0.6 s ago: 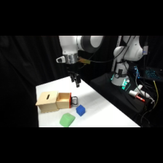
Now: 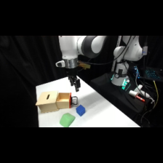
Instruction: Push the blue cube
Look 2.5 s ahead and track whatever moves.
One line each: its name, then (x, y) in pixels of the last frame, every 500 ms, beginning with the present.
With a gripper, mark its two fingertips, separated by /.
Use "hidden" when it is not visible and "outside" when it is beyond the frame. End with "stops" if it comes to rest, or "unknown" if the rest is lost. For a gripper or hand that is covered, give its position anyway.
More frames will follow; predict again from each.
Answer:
black robot gripper: (77, 91)/(72, 85) (75, 97)/(73, 94) (76, 100)/(76, 99) (80, 104)/(79, 104) (81, 107)/(80, 106) (82, 108)/(81, 107)

